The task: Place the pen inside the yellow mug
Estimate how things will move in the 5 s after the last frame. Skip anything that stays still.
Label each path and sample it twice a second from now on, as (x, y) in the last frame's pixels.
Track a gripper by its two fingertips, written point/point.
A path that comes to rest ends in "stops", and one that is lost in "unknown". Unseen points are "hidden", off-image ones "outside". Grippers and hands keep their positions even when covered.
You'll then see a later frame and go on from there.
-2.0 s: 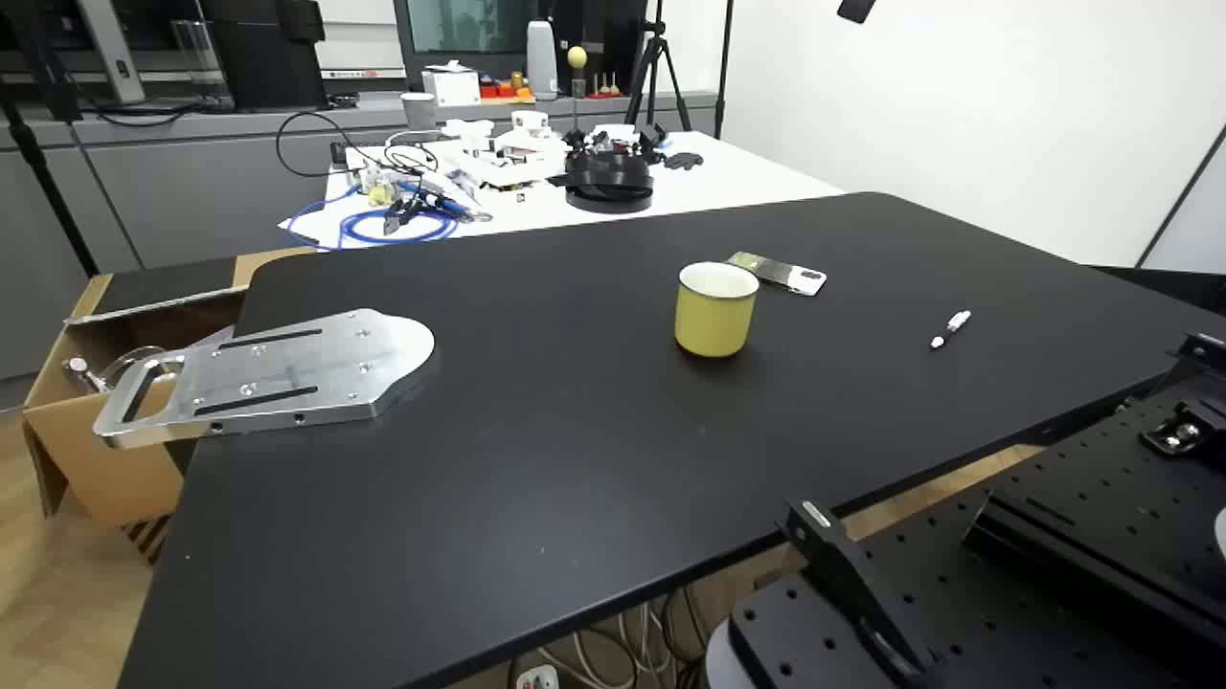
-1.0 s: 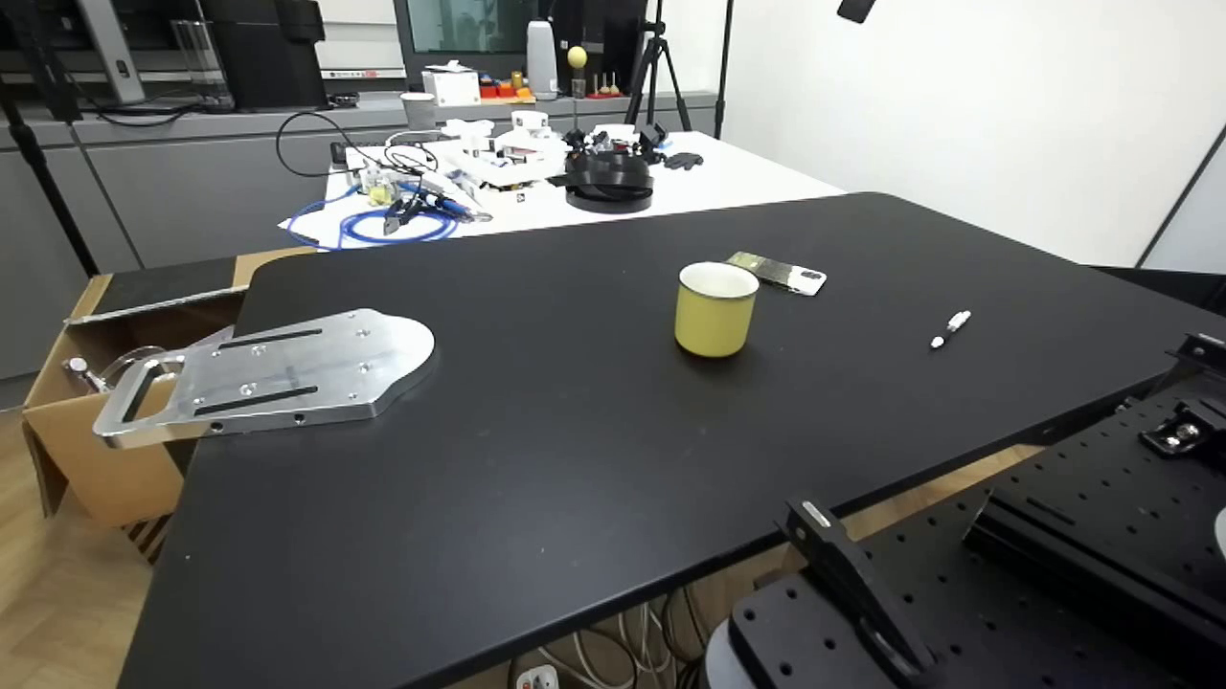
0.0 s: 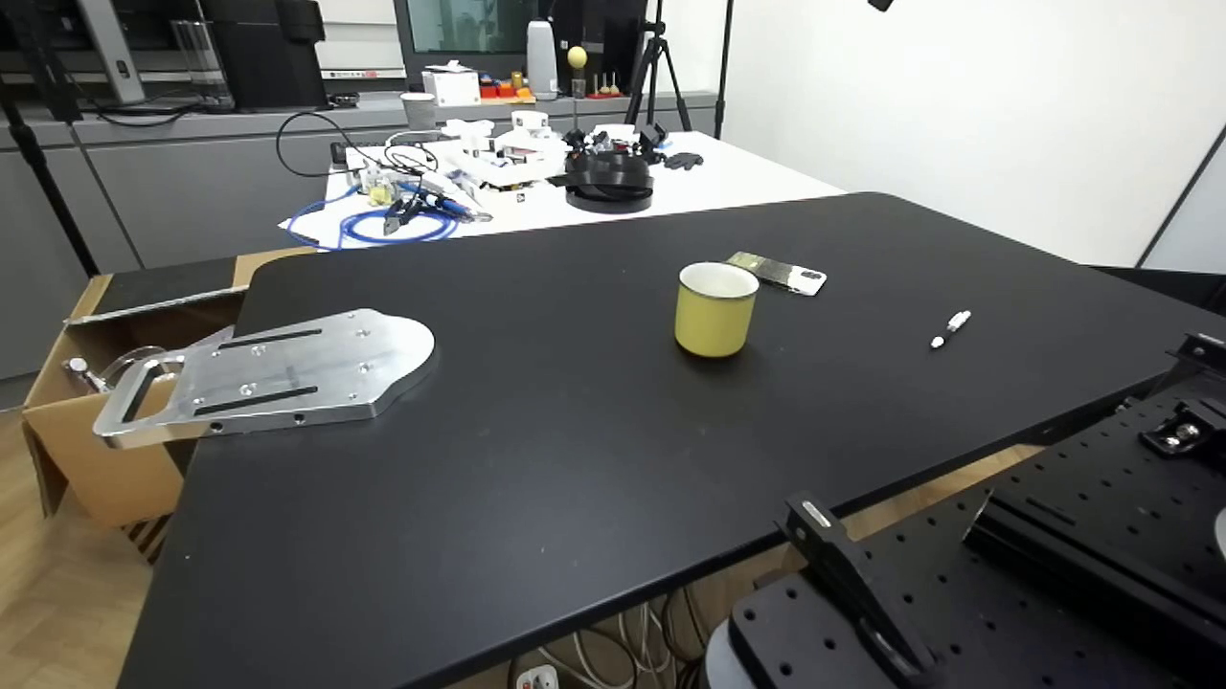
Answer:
gripper: (874, 3)/outside (924, 34)/(854, 19) (985, 98)/(909, 80) (1025, 181)/(945, 158) (1028, 241)/(953, 211) (994, 251)/(929, 216) (979, 245)/(916, 207) (979, 245)/(916, 207) (985, 252)/(920, 216) (1003, 284)/(934, 251) (988, 298)/(921, 267)

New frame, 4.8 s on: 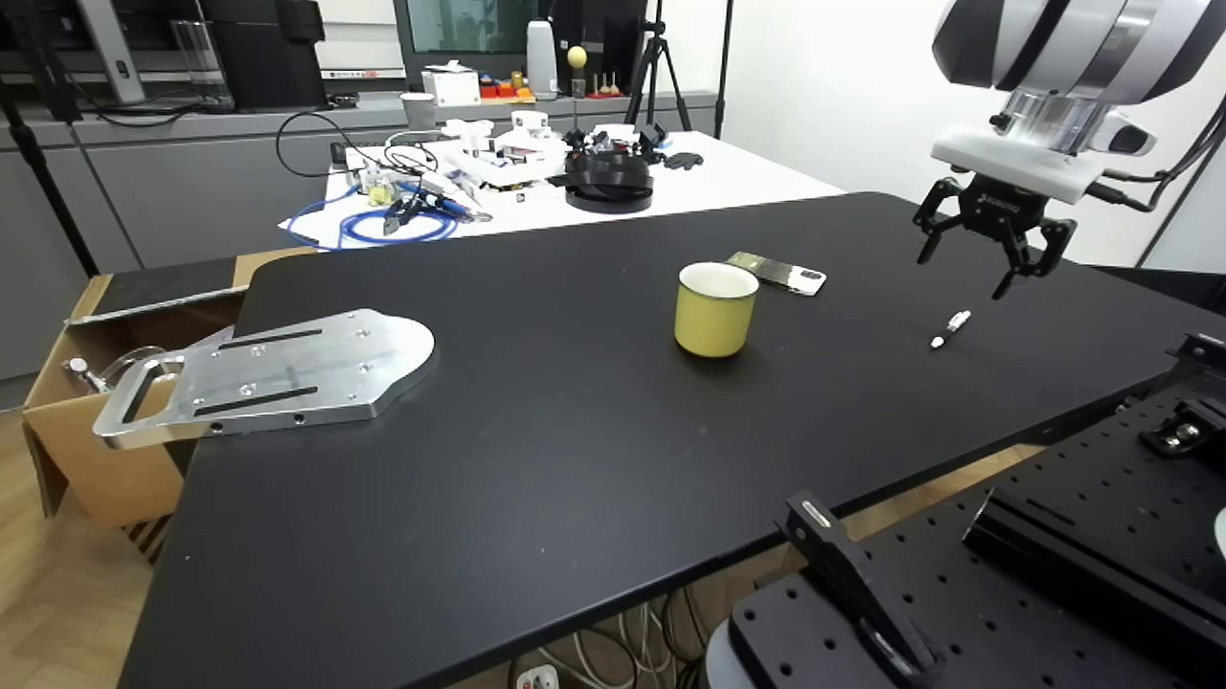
black and white pen: (950, 329) (950, 329) (950, 329) (948, 328) (946, 327) (943, 325) (929, 315) (911, 297) (860, 249) (818, 204) (785, 180)
gripper: (995, 294)/(927, 263) (985, 309)/(917, 279) (975, 322)/(908, 293) (970, 330)/(904, 302) (967, 340)/(902, 313) (945, 334)/(913, 320) (934, 327)/(921, 321) (914, 308)/(904, 302) (861, 259)/(852, 251) (815, 210)/(806, 203) (786, 188)/(777, 182)

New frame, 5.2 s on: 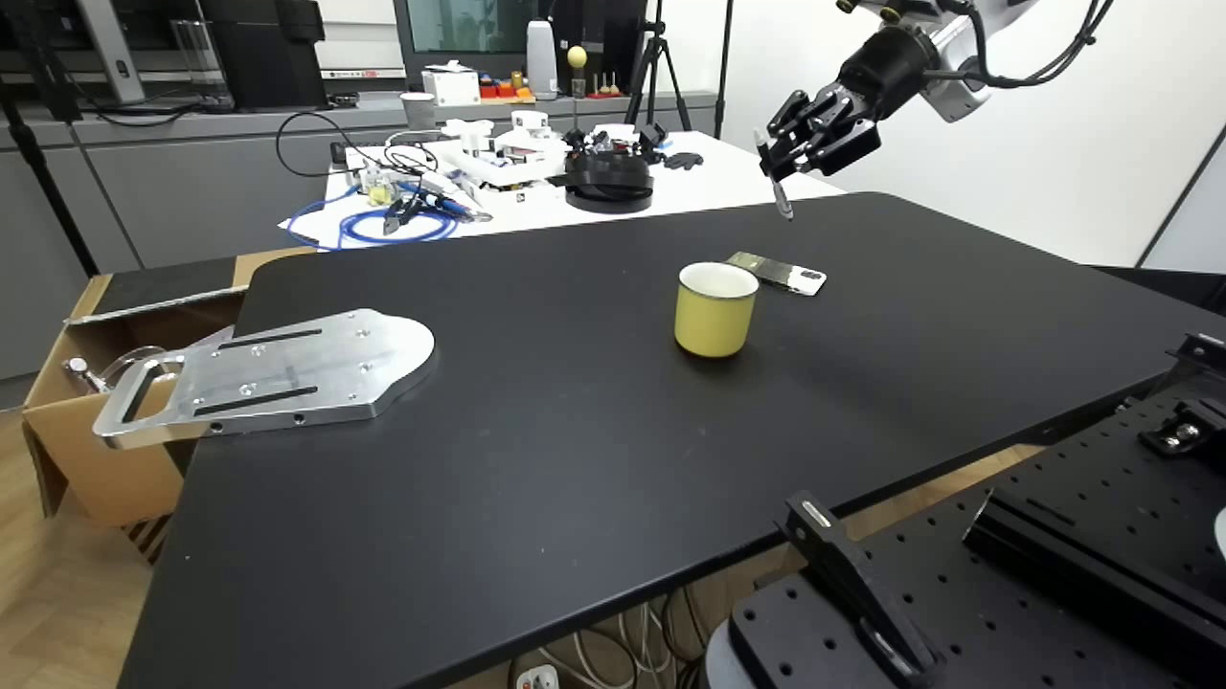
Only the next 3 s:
black and white pen: (772, 174) (745, 181) (730, 194) (725, 218) (724, 249) (712, 288) (709, 297)
gripper: (771, 181)/(762, 175) (740, 176)/(731, 170) (724, 199)/(716, 193) (723, 222)/(715, 215) (724, 255)/(716, 247) (728, 273)/(710, 255) (738, 257)/(703, 223)

